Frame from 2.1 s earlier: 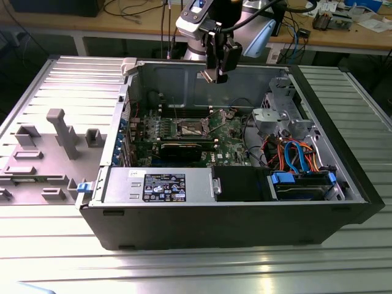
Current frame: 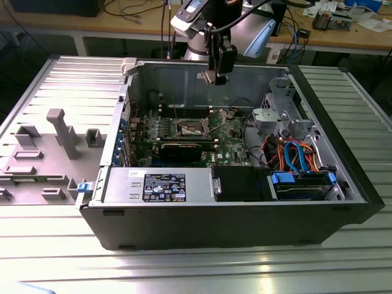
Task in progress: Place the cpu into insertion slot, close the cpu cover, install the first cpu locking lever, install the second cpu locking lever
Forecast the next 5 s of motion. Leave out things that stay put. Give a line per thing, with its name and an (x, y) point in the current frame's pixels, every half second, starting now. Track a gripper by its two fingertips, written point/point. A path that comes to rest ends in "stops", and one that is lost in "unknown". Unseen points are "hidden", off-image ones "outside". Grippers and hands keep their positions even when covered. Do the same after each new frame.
gripper: (219, 84)/(213, 73) (218, 85)/(214, 73) (218, 85)/(214, 73) (218, 85)/(214, 73) (218, 85)/(214, 73) (218, 85)/(214, 73) (218, 86)/(215, 74) (214, 86)/(211, 74) (211, 86)/(209, 74) (210, 87)/(208, 75) (207, 88)/(205, 75)

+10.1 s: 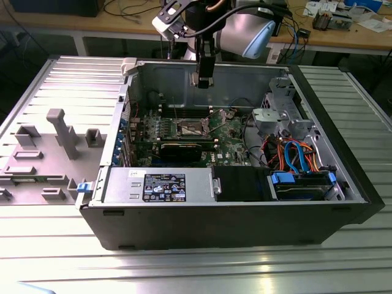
square silver CPU: (203, 80) (202, 83) (202, 85) (202, 86) (202, 87) (202, 88) (202, 89) (201, 91) (201, 94) stops
gripper: (202, 88)/(201, 76) (202, 91)/(201, 78) (202, 93)/(201, 80) (202, 94)/(201, 81) (202, 95)/(201, 82) (202, 95)/(201, 83) (202, 95)/(201, 83) (202, 98)/(200, 86) (201, 102)/(200, 90) stops

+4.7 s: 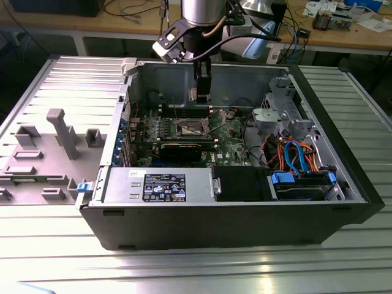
square silver CPU: (201, 94) (201, 94) (200, 96) (200, 99) (200, 101) (200, 102) (200, 102) (199, 103) (199, 104) stops
gripper: (201, 103)/(199, 90) (201, 103)/(199, 90) (201, 103)/(199, 91) (200, 106)/(199, 94) (200, 109)/(199, 96) (200, 109)/(199, 97) (200, 109)/(199, 97) (200, 109)/(199, 97) (200, 112)/(199, 99) (199, 114)/(198, 102) (199, 116)/(198, 104)

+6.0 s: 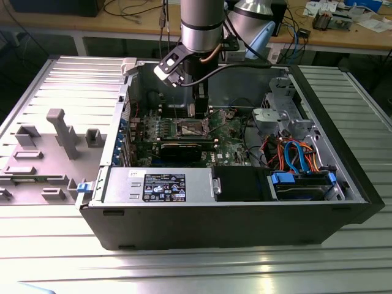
square silver CPU: (198, 110) (198, 110) (198, 112) (198, 114) (198, 114) (198, 115) (197, 115) (196, 117) stops
gripper: (199, 118)/(198, 106) (199, 118)/(198, 106) (199, 118)/(198, 106) (198, 121)/(197, 109) (198, 121)/(197, 109) (198, 122)/(197, 109) (198, 123)/(197, 111) (196, 124)/(195, 112) stops

